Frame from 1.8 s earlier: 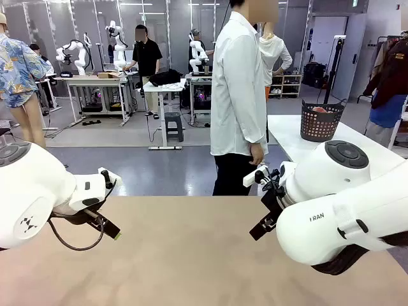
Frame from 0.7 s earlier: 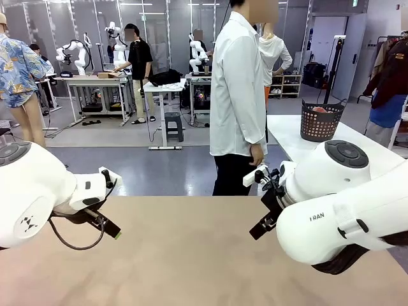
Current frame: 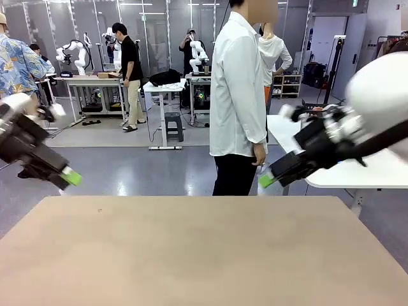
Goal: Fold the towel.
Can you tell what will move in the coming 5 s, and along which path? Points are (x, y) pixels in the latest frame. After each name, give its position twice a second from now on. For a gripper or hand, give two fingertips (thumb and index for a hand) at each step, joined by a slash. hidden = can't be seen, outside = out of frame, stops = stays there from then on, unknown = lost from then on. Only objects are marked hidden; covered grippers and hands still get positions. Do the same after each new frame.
black perforated basket: (321, 121) (321, 121) (321, 121) (321, 121) (320, 121) (318, 121) (310, 124) (302, 162) (307, 198) stops
pink towel: (319, 122) (319, 122) (319, 122) (319, 122) (319, 122) (317, 122) (309, 126) (301, 163) (303, 201) (303, 204) (293, 208)
hand on the left: (264, 161)/(258, 166) (266, 160)/(259, 165) (265, 157)/(259, 162) (264, 153)/(258, 158) (242, 155)/(237, 160) (215, 167)/(211, 171) (192, 180)/(188, 184) (186, 182)/(183, 187) (220, 180)/(216, 187) (268, 187)/(263, 194) (297, 192)/(290, 198)
hand on the right: outside outside outside (279, 115)/(278, 122) (302, 100)/(301, 113) (297, 105)/(298, 116) (291, 105)/(290, 114) (294, 130)/(298, 138) (306, 158)/(317, 163) (314, 162)/(318, 167) (320, 165)/(318, 170)
robot's left gripper: (79, 185)/(69, 188) (3, 144)/(11, 169) outside outside outside stops
robot's right gripper: (281, 186)/(262, 185) (353, 189)/(352, 166) outside outside stops

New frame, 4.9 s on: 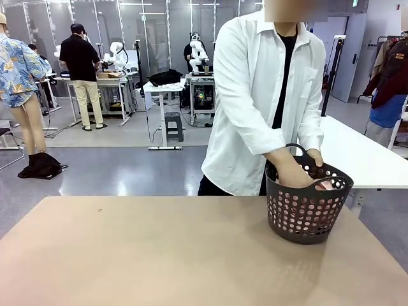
pink towel: (302, 207) (257, 216) (211, 225) (195, 223) (197, 213) (202, 200) (206, 198) (202, 200) (195, 204) (191, 196) (191, 195)
hand on the left: (307, 193)/(301, 199) (254, 190)/(246, 194) (200, 186)/(191, 190) (189, 167)/(180, 174) (206, 137)/(198, 151) (204, 147)/(198, 157) (219, 147)/(214, 154) (181, 149)/(181, 156) (130, 153)/(135, 162) (113, 138)/(119, 148) (112, 135)/(116, 148)
hand on the right: (320, 165)/(318, 170) (321, 165)/(319, 170) (322, 166)/(320, 171) (285, 159)/(286, 165) (223, 149)/(229, 156) (225, 110)/(222, 116) (251, 110)/(245, 116) (251, 126)/(245, 135) (244, 146)/(239, 160) (252, 134)/(248, 152) (257, 133)/(256, 150)

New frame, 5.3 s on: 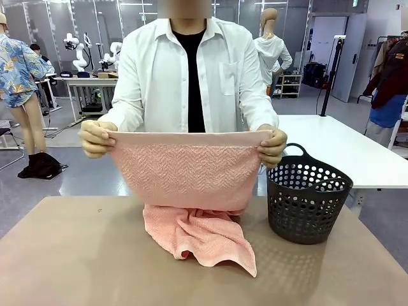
hand on the left: (115, 128)/(115, 142) (118, 126)/(115, 141) (120, 127)/(114, 141) (121, 125)/(112, 140) (121, 126)/(112, 141) (121, 127)/(111, 142) (121, 126)/(109, 141) (121, 124)/(108, 140) (121, 123)/(108, 139) (121, 122)/(108, 137) (118, 121)/(108, 135)
hand on the right: (261, 129)/(260, 144) (268, 126)/(266, 141) (270, 126)/(268, 141) (272, 125)/(270, 140) (273, 126)/(271, 140) (274, 126)/(272, 141) (275, 124)/(274, 139) (276, 123)/(275, 138) (277, 122)/(276, 137) (278, 121)/(276, 134) (277, 119)/(276, 131)
robot's left gripper: outside outside outside outside outside outside outside/(11, 71) (66, 115)/(85, 86) (98, 117)/(115, 90) (118, 123)/(132, 99) (123, 135)/(136, 113)
robot's right gripper: outside outside outside outside (407, 99)/outside (407, 94)/outside (359, 92)/(376, 124) (293, 91)/(306, 125) (268, 87)/(279, 117) (251, 102)/(258, 129) (247, 114)/(253, 139)

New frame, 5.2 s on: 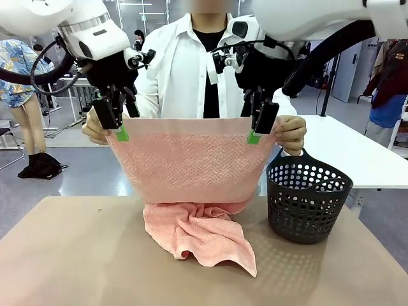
pink towel: (194, 183) (194, 181) (194, 181) (194, 181) (195, 182) (197, 183) (198, 184) (199, 184) (196, 182) (191, 168) (192, 166)
hand on the left: (117, 120)/(108, 134) (113, 116)/(107, 131) (110, 114)/(106, 130) (106, 114)/(107, 130) (109, 119)/(110, 136) (126, 152)/(125, 165) (144, 185)/(140, 194) (157, 199)/(152, 206) (162, 185)/(158, 193) (157, 154)/(159, 164) (151, 130)/(151, 140)
hand on the right: (277, 118)/(275, 130) (275, 115)/(273, 127) (274, 114)/(272, 125) (274, 115)/(272, 126) (273, 123)/(270, 133) (262, 153)/(259, 163) (252, 183)/(249, 193) (245, 196)/(241, 205) (245, 181)/(238, 191) (237, 157)/(230, 167) (245, 136)/(242, 146)
robot's left gripper: (125, 140)/(137, 118) (126, 147)/(135, 125) (132, 143)/(134, 137) stops
robot's right gripper: (245, 119)/(250, 143) (242, 122)/(246, 145) (241, 128)/(243, 145) (241, 135)/(242, 140) stops

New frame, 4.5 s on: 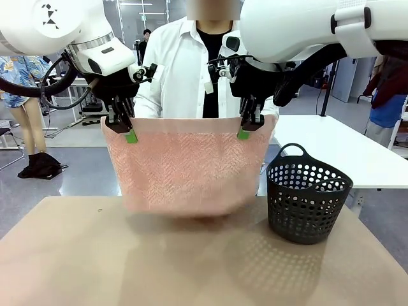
pink towel: (191, 168) (192, 166) (194, 164) (194, 165) (192, 170) (190, 175) (190, 178) (189, 179) (189, 178) stops
hand on the left: (157, 154)/(159, 164) (151, 130)/(151, 140) (145, 105)/(143, 115) (140, 92)/(135, 102) (136, 96)/(130, 107) (131, 101)/(124, 112) (115, 110)/(113, 127) (108, 115)/(112, 131) (107, 114)/(112, 130) (107, 113)/(113, 126) (108, 111)/(115, 121)
hand on the right: (237, 157)/(230, 167) (245, 136)/(242, 146) (253, 114)/(253, 125) (258, 101)/(260, 113) (258, 102)/(260, 114) (258, 103)/(261, 114) (264, 115)/(261, 129) (266, 118)/(261, 131) (265, 116)/(260, 127) (266, 114)/(260, 125) (266, 112)/(260, 122)
robot's left gripper: (134, 141)/(134, 140) (134, 141)/(134, 140) (134, 141)/(134, 140) (134, 141)/(134, 140) (134, 141)/(134, 140) (134, 141)/(134, 140) (134, 141)/(134, 140) (134, 141)/(135, 140) (131, 146)/(136, 133) (127, 132)/(132, 117) (124, 110)/(129, 87)
robot's right gripper: (242, 137)/(242, 138) (242, 137)/(242, 138) (242, 137)/(242, 138) (242, 137)/(242, 138) (242, 137)/(242, 138) (242, 137)/(242, 138) (242, 137)/(242, 138) (242, 137)/(242, 138) (241, 131)/(242, 142) (243, 116)/(245, 131) (245, 92)/(247, 111)

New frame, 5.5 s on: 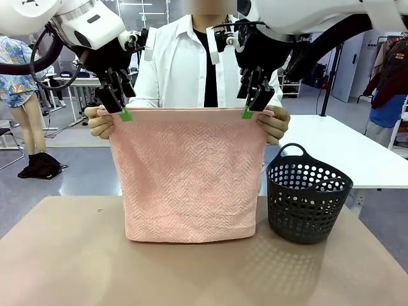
pink towel: (189, 173) (189, 171) (190, 172) (190, 172) (190, 173) (190, 175) (190, 175) (189, 176) (190, 167) (190, 157) (191, 148)
hand on the left: (106, 109)/(112, 118) (108, 106)/(111, 117) (109, 106)/(112, 116) (110, 106)/(112, 116) (110, 106)/(113, 116) (110, 108)/(113, 118) (120, 166)/(119, 175) (129, 223)/(126, 233) (129, 188)/(126, 197) (130, 152)/(127, 162) (131, 117)/(127, 126)
hand on the right: (265, 108)/(258, 117) (267, 106)/(266, 115) (268, 106)/(267, 115) (268, 106)/(268, 115) (268, 106)/(269, 116) (269, 110)/(270, 119) (261, 165)/(260, 176) (254, 221)/(251, 232) (258, 187)/(258, 198) (263, 152)/(264, 164) (268, 117)/(271, 130)
robot's left gripper: (128, 119)/(133, 97) (130, 126)/(135, 105) (130, 130)/(135, 109) (136, 129)/(137, 125) (136, 131)/(137, 125) (137, 129)/(137, 128) stops
robot's right gripper: (241, 99)/(245, 118) (238, 99)/(242, 122) (238, 109)/(243, 132) (239, 126)/(242, 137) (241, 131)/(242, 134) stops

